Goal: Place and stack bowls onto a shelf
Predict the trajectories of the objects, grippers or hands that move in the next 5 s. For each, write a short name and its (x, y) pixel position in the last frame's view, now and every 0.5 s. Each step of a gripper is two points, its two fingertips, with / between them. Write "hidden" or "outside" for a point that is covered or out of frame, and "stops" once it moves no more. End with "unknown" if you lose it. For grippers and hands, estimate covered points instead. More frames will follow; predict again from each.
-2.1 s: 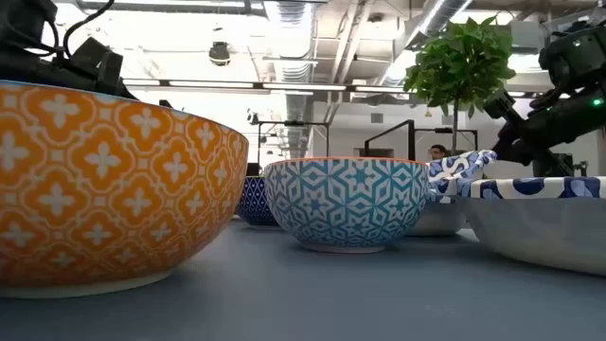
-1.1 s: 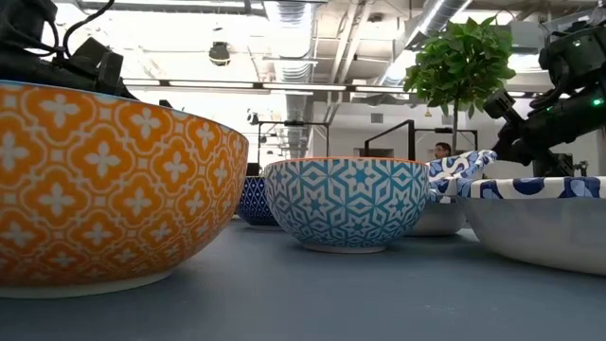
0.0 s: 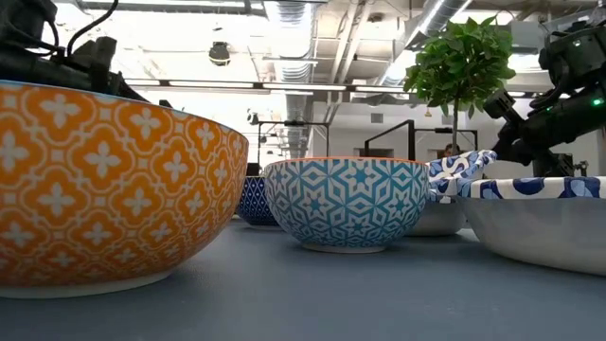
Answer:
robot's left gripper: (161, 110)/(161, 110) (153, 93)/(153, 93) (144, 39)/(144, 39) outside (170, 34)/(161, 18) (182, 13)/outside (188, 46)/(186, 41) (183, 105)/(183, 105) (188, 101)/(188, 101) (185, 26)/(185, 26) outside
robot's right gripper: (486, 158)/(487, 159) (486, 158)/(487, 159) (485, 157)/(487, 158) (456, 118)/(457, 119) (447, 83)/(449, 95) (441, 92)/(442, 103) (425, 126)/(428, 132) (402, 143)/(407, 147) (375, 135)/(379, 139) (387, 89)/(390, 95) (449, 4)/(446, 18)

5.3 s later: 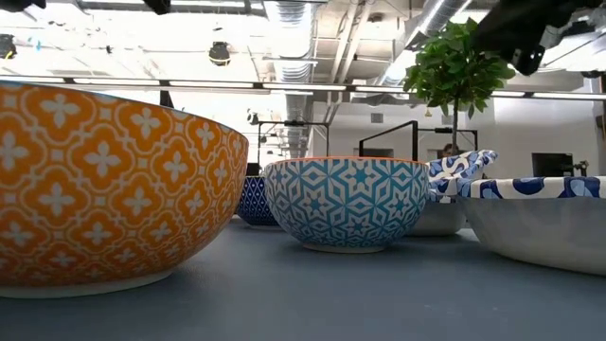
blue-patterned paper bowl: (443, 185) (443, 185) (443, 185) (443, 185) (443, 185) (444, 182) (414, 135) (353, 63) (298, 65) (252, 98) (237, 133)
robot's left gripper: outside (198, 23)/(199, 19) (194, 40)/(194, 33) outside outside outside (194, 3)/outside (194, 10)/outside (193, 12)/outside (192, 21)/(191, 10) (192, 24)/(191, 12)
robot's right gripper: (467, 39)/(466, 51) (474, 67)/(476, 77) (495, 110)/(505, 122) (458, 127)/(473, 139) (455, 168)/(472, 173) (462, 172)/(465, 173) (439, 122)/(440, 122) (391, 59)/(392, 60) (329, 66)/(330, 67) (292, 114)/(292, 115) (268, 150)/(269, 151)

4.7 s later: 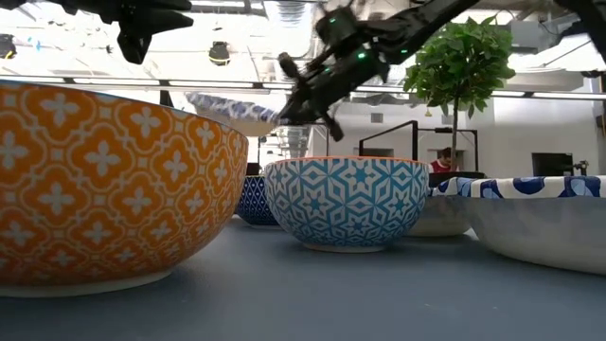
blue-patterned paper bowl: (235, 115) (238, 145) (256, 158) (315, 164) hidden hidden hidden hidden hidden hidden hidden
robot's left gripper: (192, 22)/(191, 10) (192, 24)/(191, 12) (191, 26)/(190, 15) (192, 29)/(191, 18) (192, 30)/(191, 19) (192, 31)/(192, 21) (192, 35)/(192, 25) (190, 43)/(191, 34) stops
robot's right gripper: (273, 126)/(274, 127) (269, 150)/(270, 151) (291, 158)/(293, 159) (348, 154)/(349, 154) (349, 156)/(355, 156) (332, 135)/(343, 136) (298, 150)/(298, 151) (275, 158)/(275, 158) (270, 158)/(270, 158) (273, 159)/(273, 159) (287, 179)/(287, 179)

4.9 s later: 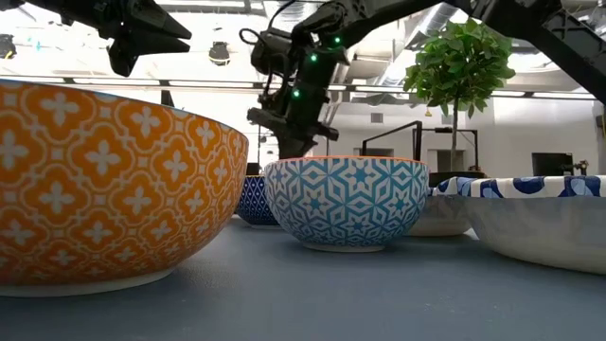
blue-patterned paper bowl: (431, 210) (431, 210) (431, 210) (431, 210) (443, 188) (454, 166) (443, 203) (440, 207) (436, 209) (422, 179) (378, 125)
robot's left gripper: (189, 47)/(190, 38) (189, 47)/(191, 37) (189, 45)/(190, 35) (188, 52)/(189, 33) (187, 54)/(190, 33) (191, 67)/(195, 49) stops
robot's right gripper: (283, 175)/(284, 175) (293, 181)/(293, 181) (363, 129)/(364, 129) (473, 118)/(483, 117) (459, 186)/(480, 194) (467, 225)/(480, 226) (459, 193)/(459, 193) (458, 184)/(474, 189) (469, 215)/(480, 216) (464, 182)/(465, 183) (419, 85)/(420, 86)

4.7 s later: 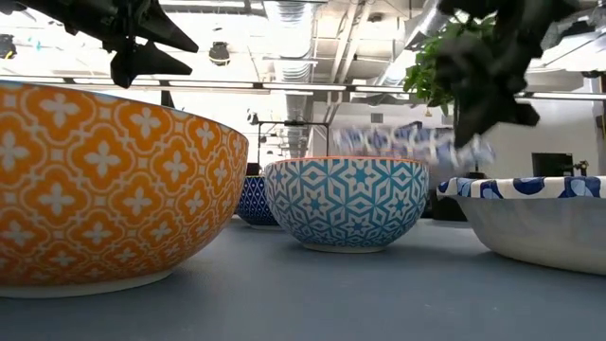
blue-patterned paper bowl: (414, 159) (355, 102) (329, 108) (327, 152) hidden hidden hidden hidden hidden hidden hidden
blue-patterned paper bowl: (561, 223) (561, 223) (561, 223) (561, 223) (561, 223) (561, 223) (561, 223) (560, 221) (556, 213) (552, 211) (532, 196)
robot's left gripper: (191, 69)/(196, 50) (190, 71)/(195, 53) (189, 73)/(194, 55) (187, 77)/(193, 60) (187, 76)/(193, 59) (187, 77)/(193, 59) (187, 77)/(193, 59) (187, 77)/(192, 60) (186, 80)/(191, 64) stops
robot's right gripper: (456, 147)/(456, 147) (391, 77)/(391, 77) (353, 114)/(353, 114) (360, 141)/(363, 141) (357, 140)/(369, 143) (402, 101)/(412, 106) (491, 122)/(492, 133) (520, 187)/(512, 194) (515, 208)/(503, 210) (510, 218)/(502, 218) (486, 179)/(486, 179)

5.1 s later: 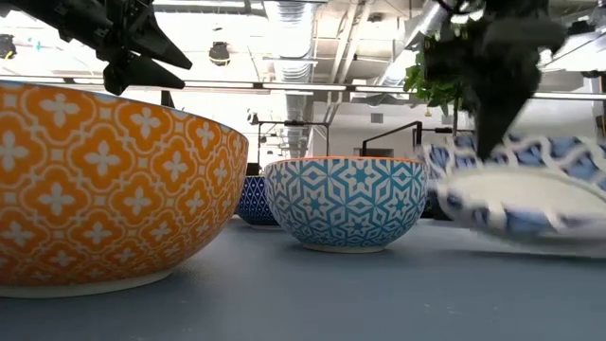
blue-patterned paper bowl: (526, 191) (380, 59) (340, 102) (325, 143) (326, 164) hidden hidden hidden hidden hidden hidden
robot's right gripper: (480, 158)/(480, 158) (390, 58)/(391, 58) (354, 90)/(354, 90) (350, 142)/(350, 142) (348, 143)/(353, 146) (357, 115)/(369, 122) (467, 78)/(475, 87) outside outside outside outside

